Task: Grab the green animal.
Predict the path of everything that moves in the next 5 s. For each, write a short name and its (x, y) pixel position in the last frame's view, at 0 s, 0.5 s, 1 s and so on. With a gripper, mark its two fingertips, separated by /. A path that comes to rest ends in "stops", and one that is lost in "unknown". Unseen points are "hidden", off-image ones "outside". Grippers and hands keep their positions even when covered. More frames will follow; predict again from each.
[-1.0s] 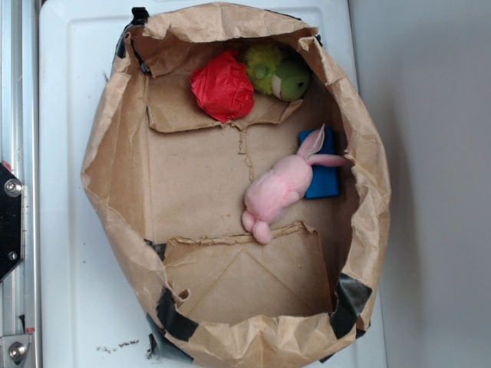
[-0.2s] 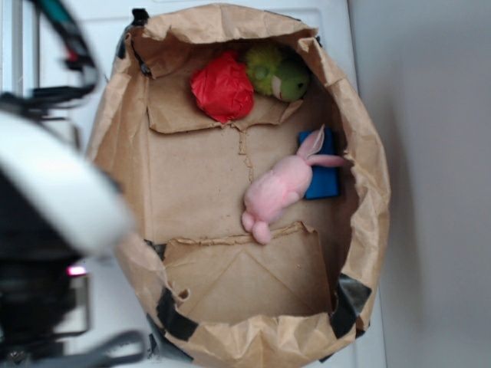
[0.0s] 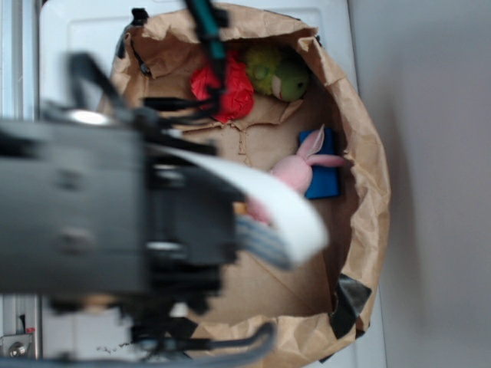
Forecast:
pink plush bunny: (282, 186) hidden (282, 186) (282, 186) (282, 186) (282, 186) (282, 186) (284, 183) (294, 182) (287, 187) (284, 190)
blue block: (319, 164) hidden (319, 164) (319, 164) (319, 164) (319, 164) (319, 164) (324, 165) (339, 163) (331, 164) (324, 165)
black robot gripper: (173, 257)/(173, 173) (230, 225)/(230, 141) (234, 192)/(234, 107) (235, 192)/(235, 107) (251, 169)/(251, 87) (270, 148)/(271, 67) (275, 138)/(278, 60) (288, 136)/(294, 58) (302, 135)/(310, 58) (289, 131)/(296, 54) (276, 123)/(282, 47)

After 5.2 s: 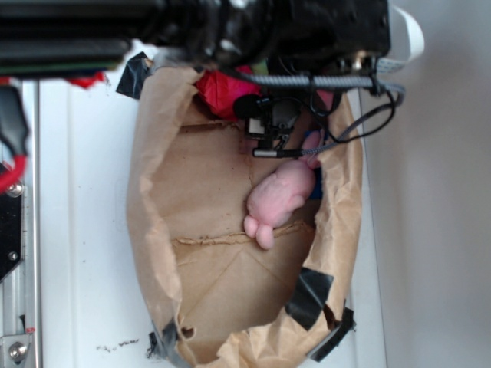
green plush animal: (276, 72) hidden hidden hidden (270, 100) (270, 106) (257, 104) (257, 105) (247, 106) (238, 105) (232, 104)
red crumpled paper ball: (226, 87) hidden hidden hidden (164, 122) (164, 151) stops
pink plush bunny: (283, 191) (283, 191) (282, 190) (280, 189) (280, 189) (280, 189) (280, 189) (279, 189) (274, 188) (271, 186) (270, 184)
black robot gripper: (271, 120)/(276, 44) (266, 110)/(273, 42) (242, 111)/(250, 44) (212, 127)/(220, 52) (220, 133)/(226, 52) (262, 126)/(266, 45) (276, 135)/(280, 58) (273, 138)/(275, 66) (259, 139)/(262, 77) (250, 136)/(252, 81) (243, 134)/(248, 81)

